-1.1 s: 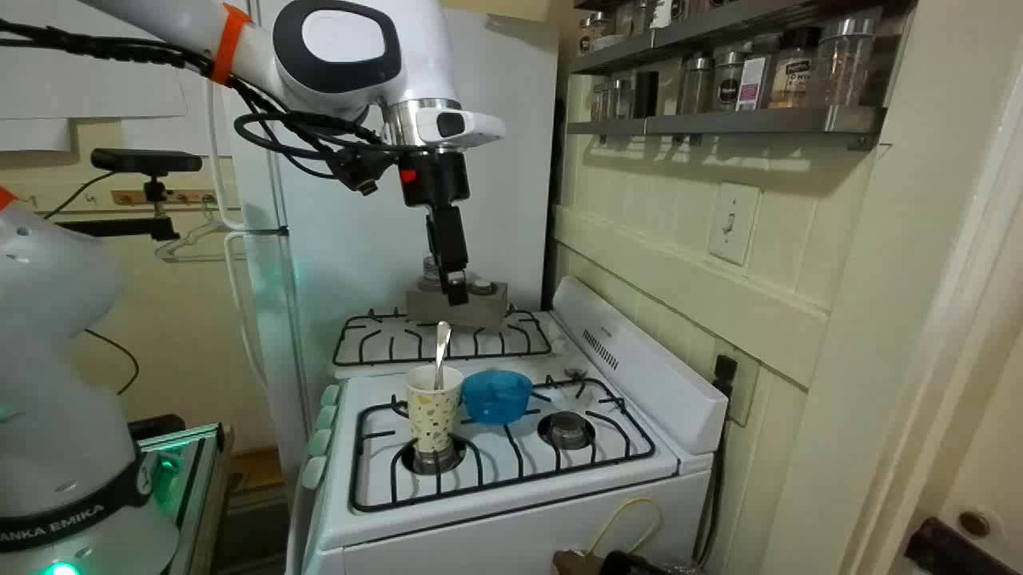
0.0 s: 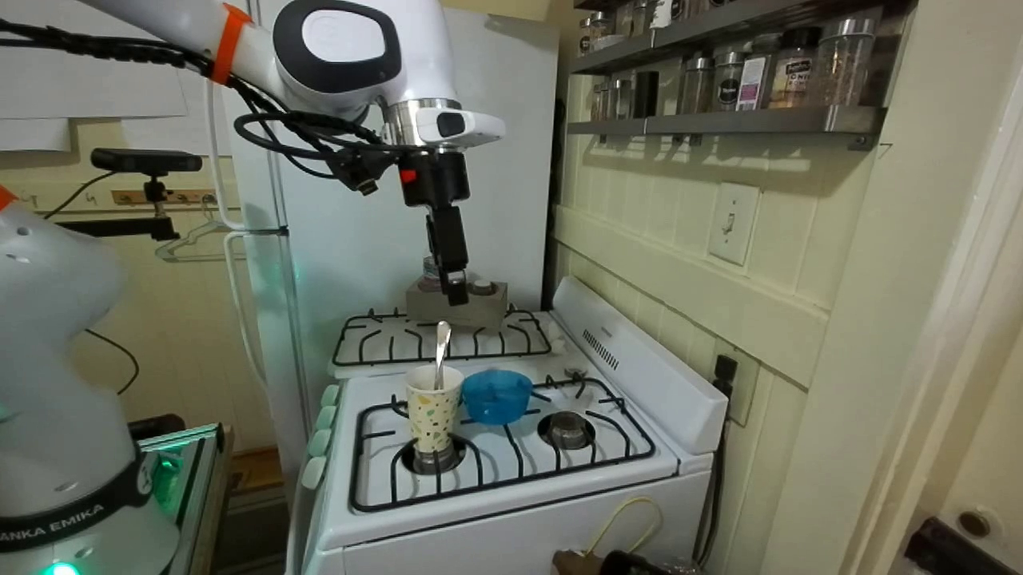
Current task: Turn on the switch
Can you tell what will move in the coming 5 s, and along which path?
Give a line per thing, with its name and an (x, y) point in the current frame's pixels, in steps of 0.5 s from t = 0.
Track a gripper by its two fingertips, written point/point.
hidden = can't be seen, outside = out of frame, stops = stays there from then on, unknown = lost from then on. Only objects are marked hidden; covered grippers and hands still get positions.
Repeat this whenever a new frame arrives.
gripper: (460, 304)/(451, 295) (488, 291)/(472, 286) (588, 234)/(549, 255) (678, 234)/(629, 273) (705, 203)/(658, 251) (666, 204)/(629, 250) (633, 213)/(614, 266) (639, 237)/(623, 290) (642, 201)/(639, 259) (640, 179)/(644, 239) (627, 183)/(640, 238)

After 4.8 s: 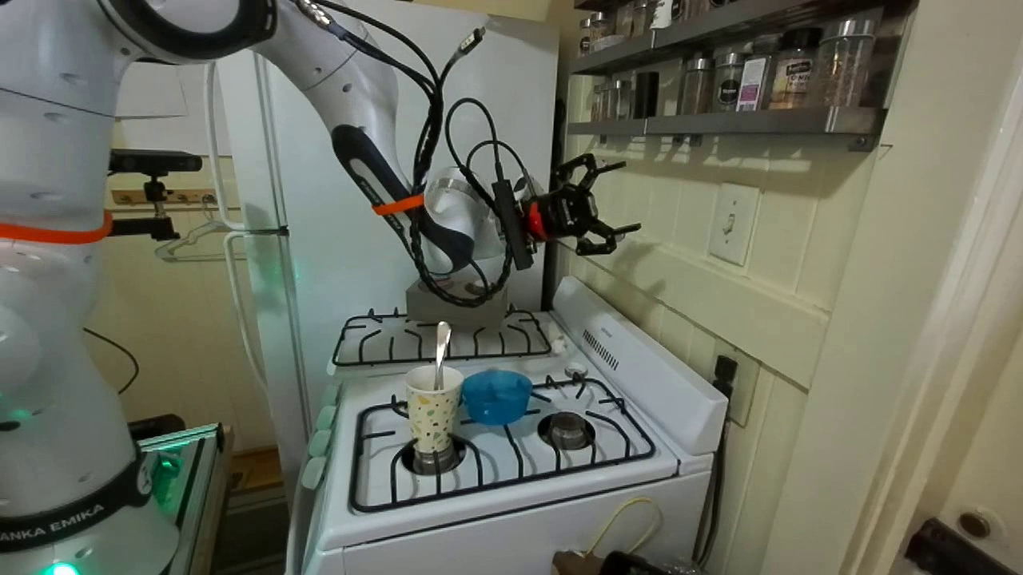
gripper: (623, 165)/(638, 222) (644, 199)/(656, 252) (684, 198)/(686, 250) (694, 196)/(696, 250) (708, 186)/(712, 241) (724, 181)/(728, 238) (728, 178)/(732, 234) (725, 177)/(729, 232) (717, 167)/(724, 222) (701, 149)/(713, 203) (661, 202)/(658, 252)

